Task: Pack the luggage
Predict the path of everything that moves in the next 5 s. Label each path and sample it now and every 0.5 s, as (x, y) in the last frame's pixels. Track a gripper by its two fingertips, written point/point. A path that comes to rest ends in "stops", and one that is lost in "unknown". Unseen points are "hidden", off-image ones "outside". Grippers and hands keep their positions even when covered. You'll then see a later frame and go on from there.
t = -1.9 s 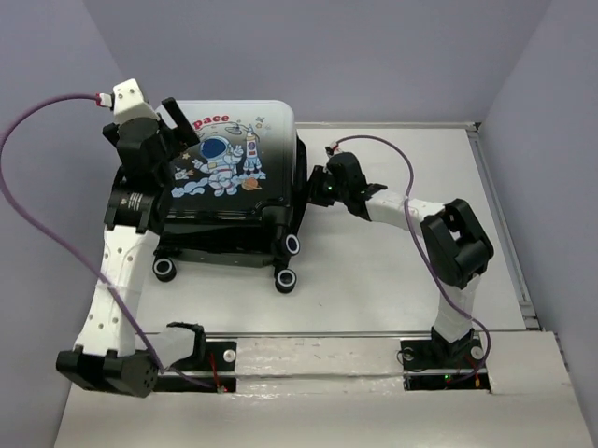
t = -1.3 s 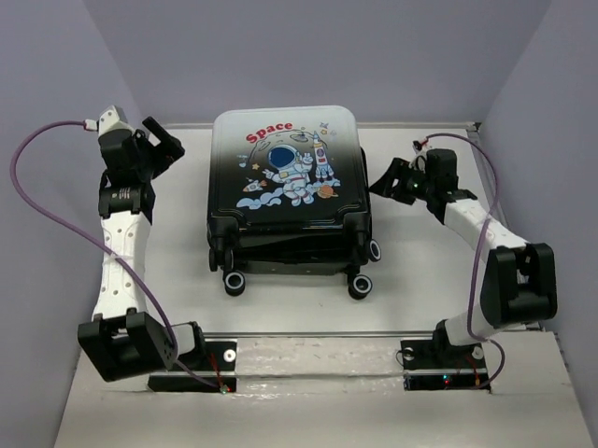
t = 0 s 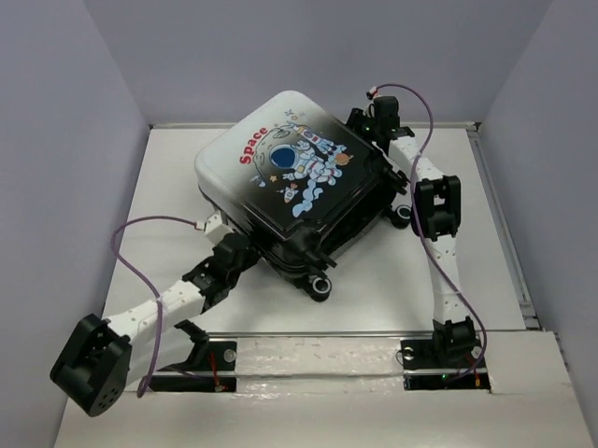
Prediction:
black and white space-print suitcase: (298, 188) (289, 196) (289, 196) (291, 197) (295, 200) (294, 193) (293, 189) (294, 189) (294, 189) (296, 186) (298, 180)
robot's left gripper: (253, 245)/(254, 245) (201, 201)/(209, 196) (190, 108)/(202, 101) (197, 142)/(207, 138) (201, 184)/(206, 181) (221, 235)/(229, 231) (220, 237)/(232, 232) (267, 252)/(276, 253) (276, 257)/(285, 258) (279, 254)/(287, 255) (292, 246)/(300, 247)
robot's right gripper: (334, 137)/(346, 140) (330, 105)/(347, 108) (373, 188)/(374, 188) (375, 214)/(375, 214) (365, 194)/(366, 194) (321, 119)/(339, 126) (340, 113)/(343, 112) (338, 265)/(339, 264) (326, 265)/(337, 257) (323, 260)/(324, 258) (311, 281)/(312, 280)

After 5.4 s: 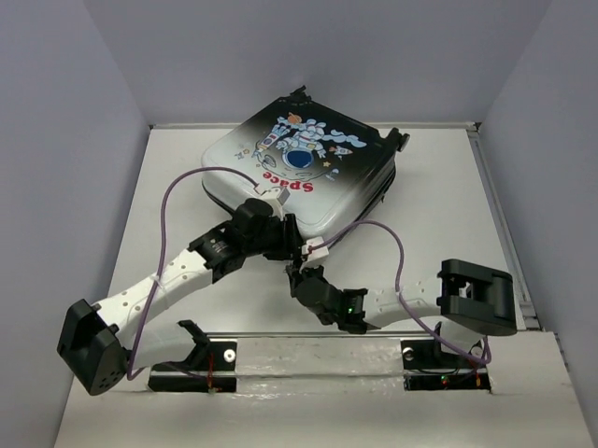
black and white space-print suitcase: (301, 175) (302, 178) (304, 180) (298, 182) (290, 184) (292, 185) (294, 187) (296, 188) (298, 186) (301, 185) (307, 185)
robot's left gripper: (295, 246)/(308, 247) (221, 140)/(248, 129) (194, 147)/(216, 132) (219, 144)/(240, 133) (212, 181)/(235, 170) (214, 194)/(239, 182) (217, 167)/(245, 159) (214, 220)/(241, 211) (221, 222)/(246, 213) (227, 218)/(250, 209) (234, 215)/(258, 205)
robot's right gripper: (284, 269)/(285, 268) (288, 297)/(301, 291) (360, 240)/(360, 241) (366, 212)/(367, 212) (358, 186)/(362, 186) (366, 156)/(390, 158) (349, 220)/(351, 219) (351, 261)/(361, 258) (352, 246)/(362, 244) (337, 251)/(337, 251) (275, 265)/(275, 265)

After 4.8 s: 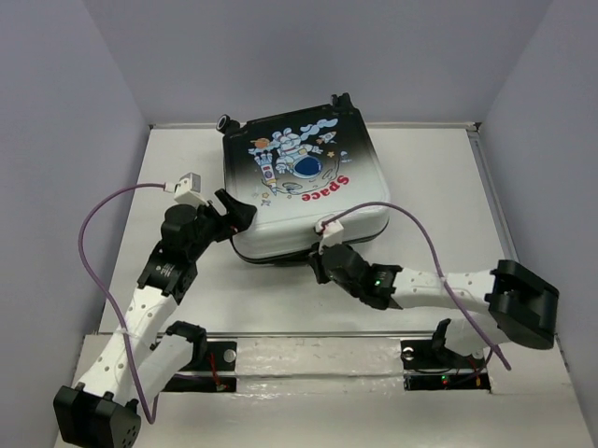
black and white space-print suitcase: (304, 185) (311, 185) (326, 199) (332, 206) (332, 205) (330, 204) (329, 203) (325, 201) stops
robot's left gripper: (232, 217)/(256, 208) (235, 211)/(260, 200) (247, 173)/(273, 164) (226, 170)/(246, 153) (239, 170)/(254, 151) (241, 162)/(249, 146) (233, 160)/(242, 144) (225, 121)/(236, 106) (218, 131)/(230, 116) (212, 152)/(224, 136) (175, 127)/(194, 105)
robot's right gripper: (307, 261)/(307, 261) (256, 269)/(257, 269) (299, 299)/(300, 299) (327, 313)/(327, 313) (328, 319)/(328, 319) (327, 319)/(328, 319) (323, 320)/(333, 313) (319, 322)/(338, 308) (321, 321)/(340, 307) (327, 305)/(334, 301) (357, 294)/(357, 294)

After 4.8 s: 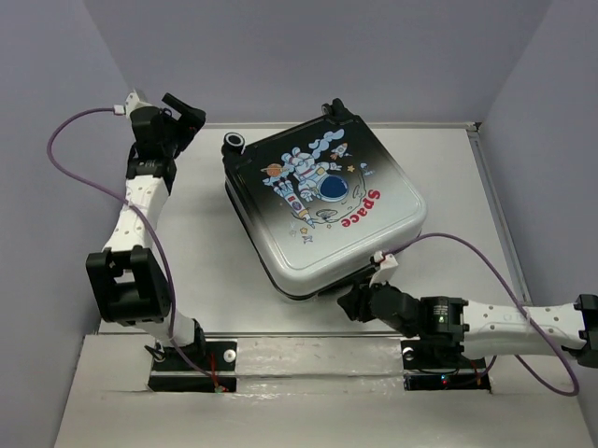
black and white space-print suitcase: (323, 203) (323, 203) (322, 190) (315, 173) (314, 170) (313, 170) (313, 170) (313, 169) (315, 168) stops
robot's left gripper: (184, 134)/(202, 112) (210, 194)/(229, 181) (236, 247)/(255, 237) (272, 268)/(292, 266) (280, 253)/(297, 253) (280, 250)/(298, 251) (281, 249)/(298, 250) (280, 247)/(296, 248) (283, 245)/(299, 246) (299, 242)/(314, 244) (281, 232)/(310, 235)
robot's right gripper: (338, 297)/(347, 295) (386, 264)/(386, 264) (401, 228)/(401, 228) (384, 204)/(388, 204) (335, 259)/(343, 252) (325, 256)/(334, 249) (329, 250)/(339, 242) (321, 250)/(330, 242) (320, 249)/(321, 249) (308, 266)/(309, 265) (301, 267)/(301, 267)

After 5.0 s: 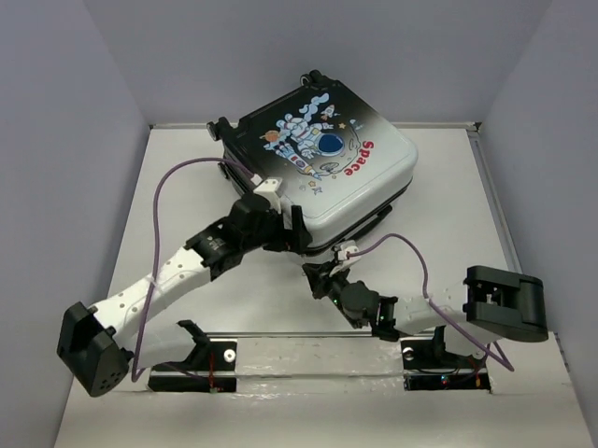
black and white space-print suitcase: (318, 166) (319, 182) (322, 186) (319, 185) (307, 180) (302, 177) (325, 176) (333, 176) (317, 177) (310, 177) (309, 177)
robot's left gripper: (281, 232)/(309, 235) (210, 147)/(232, 132) (224, 143)/(242, 126) (238, 132)/(247, 116) (224, 142)/(228, 133) (206, 191)/(210, 179) (250, 212)/(257, 202) (248, 208)/(256, 198) (214, 193)/(220, 180) stops
robot's right gripper: (301, 267)/(301, 267) (293, 285)/(294, 285) (291, 290)/(292, 289) (292, 290)/(293, 290) (304, 283)/(304, 282) (347, 256)/(347, 256) (285, 295)/(285, 295) (356, 263)/(370, 263) (376, 257)/(394, 261) (357, 256)/(368, 254) (353, 253)/(359, 251)

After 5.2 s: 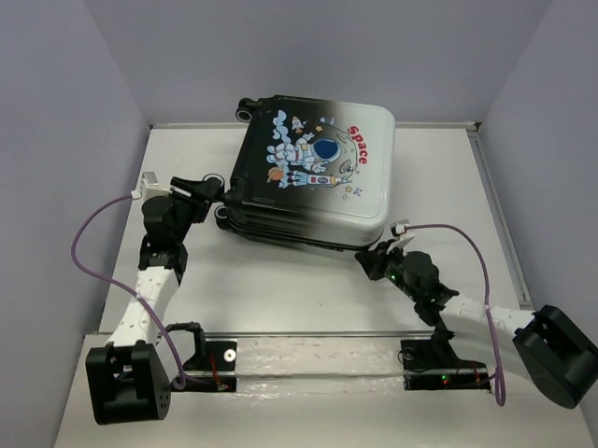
black and white space-print suitcase: (308, 176) (308, 171) (328, 174) (354, 181) (350, 186) (351, 186) (347, 181) (305, 176) (308, 180) stops
robot's left gripper: (212, 193)/(218, 181) (219, 193)/(226, 180) (250, 202)/(258, 191) (263, 215)/(273, 207) (256, 218)/(266, 210) (256, 218)/(266, 211) (292, 245)/(305, 246) (320, 276)/(320, 276) (299, 246)/(321, 261) (306, 251)/(330, 262) (323, 251)/(345, 262)
robot's right gripper: (356, 251)/(357, 251) (350, 245)/(350, 245) (312, 253)/(312, 253) (290, 258)/(291, 257) (264, 289)/(284, 264) (426, 154)/(456, 167) (386, 126)/(406, 133) (326, 103)/(342, 106) (367, 162)/(382, 152) (361, 257)/(370, 253) (344, 262)/(354, 258)

